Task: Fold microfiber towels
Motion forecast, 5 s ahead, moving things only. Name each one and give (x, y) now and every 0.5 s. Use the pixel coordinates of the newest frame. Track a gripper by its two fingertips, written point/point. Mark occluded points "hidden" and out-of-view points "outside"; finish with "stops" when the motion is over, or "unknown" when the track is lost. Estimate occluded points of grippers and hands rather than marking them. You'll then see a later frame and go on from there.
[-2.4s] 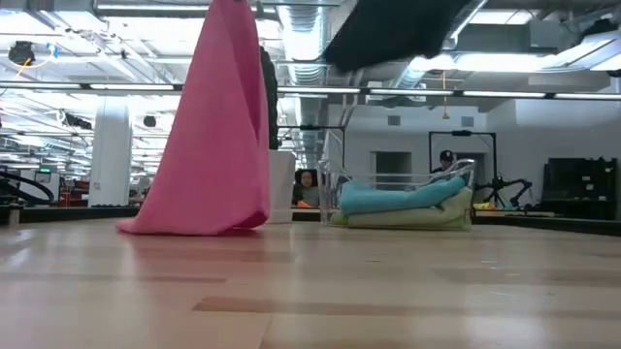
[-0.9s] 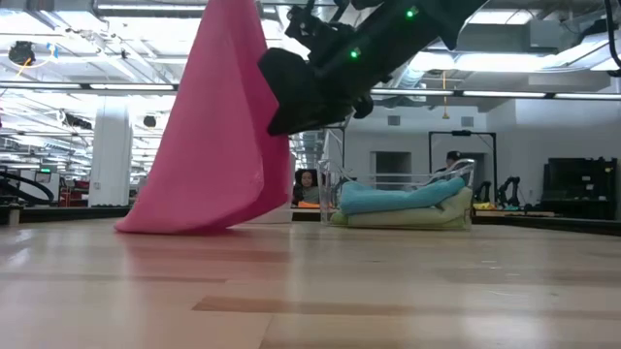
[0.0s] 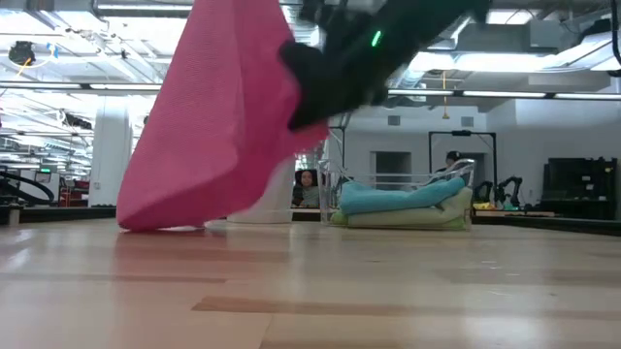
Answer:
pink microfiber towel: (219, 114) (306, 95) (342, 120) (357, 122) (388, 153) (412, 199) (411, 218) (404, 222) (405, 224) (408, 231) (409, 238)
robot's left gripper: outside outside (283, 12)/(283, 12) (280, 24)/(280, 24) (239, 70)/(239, 70) (258, 122)/(258, 122) (270, 169)/(270, 169) (264, 177)/(264, 177) (265, 177)/(265, 177) (265, 178)/(266, 181) (275, 177)/(279, 179)
robot's right gripper: (291, 127)/(293, 127) (403, 21)/(403, 21) (424, 55)/(424, 55) (433, 54)/(433, 54) (546, 77)/(545, 78) (586, 163)/(584, 163) (544, 204)/(542, 203) (513, 207)/(511, 205) (512, 209)/(507, 205) (508, 232)/(501, 225) (514, 213)/(497, 198)

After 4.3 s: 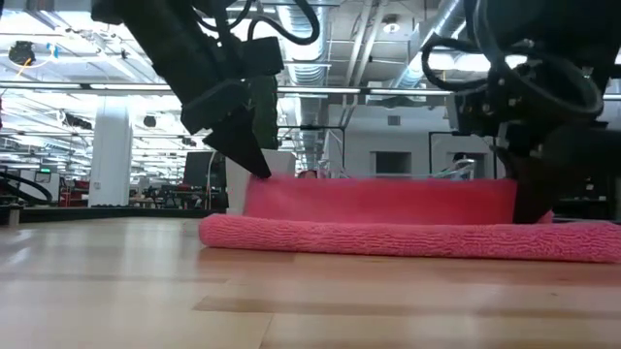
pink microfiber towel: (408, 228) (409, 235) (409, 238) (409, 238) (409, 241) (409, 243) (408, 243) (404, 243) (405, 244) (408, 245) (417, 246)
robot's left gripper: (265, 174)/(267, 177) (267, 176)/(271, 180) (291, 175)/(296, 174) (285, 175)/(289, 169) (265, 242)/(265, 242) (250, 263)/(250, 263) (256, 255)/(256, 255) (277, 144)/(277, 144) (302, 219)/(302, 219) (302, 230)/(302, 230) (304, 227)/(304, 227)
robot's right gripper: (520, 228)/(515, 224) (508, 234)/(495, 219) (499, 151)/(489, 146) (478, 169)/(475, 173) (471, 254)/(470, 254) (501, 211)/(499, 211) (487, 257)/(485, 256) (497, 260)/(495, 259) (606, 159)/(587, 165) outside outside

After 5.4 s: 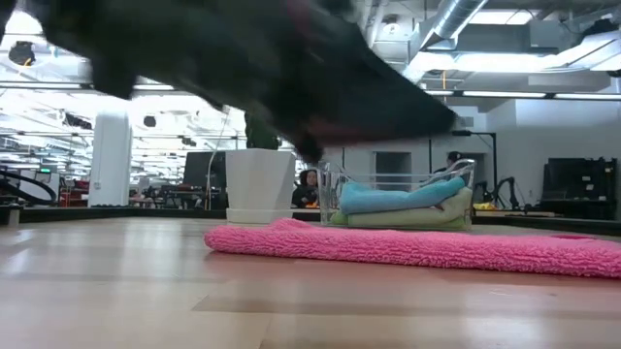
pink microfiber towel: (417, 246) (417, 246) (410, 244) (398, 241) (375, 238) (365, 238) (360, 237) (354, 237) stops
robot's left gripper: (455, 125)/(455, 125) (517, 242)/(517, 242) (496, 272)/(496, 272) (497, 277)/(497, 277) (483, 271)/(483, 271) (437, 240)/(437, 240) (355, 218)/(355, 218) (338, 248)/(338, 248) (339, 264)/(339, 264) stops
robot's right gripper: outside outside outside (503, 191)/(501, 190) (441, 186)/(438, 185) (413, 218)/(411, 217) (377, 199)/(376, 198) (362, 190)/(359, 189) (349, 190)/(347, 188) (343, 159)/(334, 158) (386, 137)/(384, 136)

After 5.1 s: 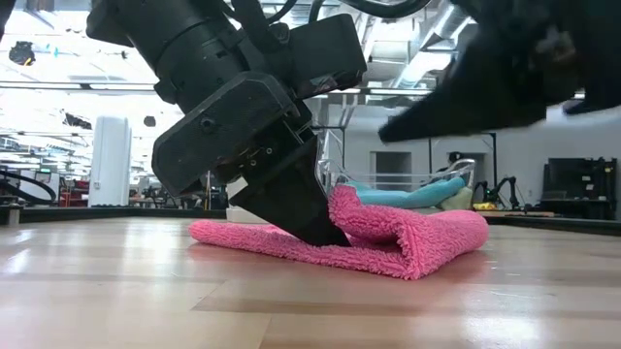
robot's left gripper: (335, 268)/(335, 268) (336, 267)/(336, 267) (314, 217)/(314, 217) (355, 109)/(355, 109) (341, 200)/(341, 200) (307, 236)/(307, 236) (307, 239)/(307, 239) (298, 247)/(298, 247) stops
robot's right gripper: (382, 138)/(381, 139) (362, 220)/(362, 219) (346, 226)/(346, 225) (331, 165)/(332, 165) (394, 202)/(395, 201) (394, 196)/(395, 195) (347, 150)/(348, 150) (328, 261)/(329, 260) (382, 159)/(382, 158) (406, 209)/(406, 208) (321, 215)/(321, 215)

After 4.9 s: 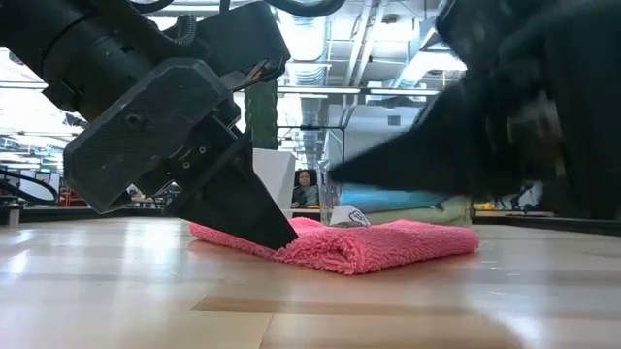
pink microfiber towel: (340, 244) (340, 245) (340, 245) (343, 246) (346, 246) (351, 246) (358, 245) (363, 241) (385, 233) (368, 227) (344, 218)
robot's left gripper: (294, 249)/(294, 249) (294, 246)/(294, 246) (245, 138)/(245, 138) (201, 235)/(204, 235) (206, 246)/(208, 245) (200, 261)/(203, 261) (231, 228)/(231, 228) (269, 163)/(269, 163) (300, 131)/(300, 131) (322, 108)/(322, 108) (325, 99)/(325, 99)
robot's right gripper: (329, 172)/(329, 172) (326, 274)/(326, 274) (331, 273)/(332, 271) (323, 254)/(325, 251) (324, 188)/(326, 188) (332, 128)/(333, 131) (333, 167)/(335, 169) (350, 218)/(351, 218) (366, 144)/(367, 145) (392, 267)/(392, 266) (319, 279)/(320, 277)

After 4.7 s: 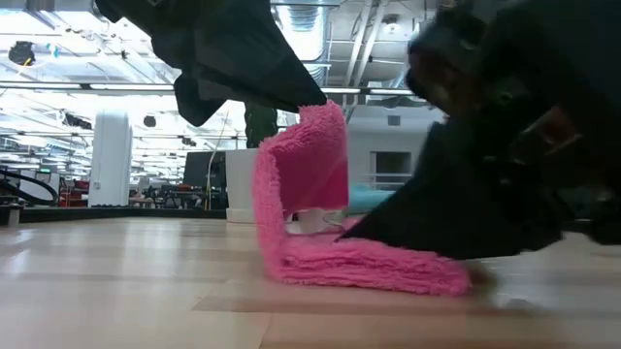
pink microfiber towel: (347, 225) (342, 213) (333, 223) (332, 227) (336, 231) (342, 236) (347, 240) (346, 243) (344, 246) (365, 241) (382, 238)
robot's left gripper: (322, 108)/(322, 108) (342, 74)/(342, 74) (367, 127)/(367, 127) (370, 124)/(370, 124) (371, 123)/(371, 123) (381, 109)/(382, 106) (371, 124)/(394, 87) (332, 170)/(343, 161) (312, 165)/(315, 161) (332, 119)/(332, 118) (338, 128)/(338, 128)
robot's right gripper: (341, 285)/(342, 285) (315, 276)/(316, 275) (303, 268)/(304, 267) (307, 249)/(310, 247) (422, 193)/(415, 193) (460, 150)/(455, 152) (446, 207)/(443, 204) (388, 132)/(385, 138) (377, 101)/(377, 105) (401, 237)/(402, 236) (373, 128)/(374, 130)

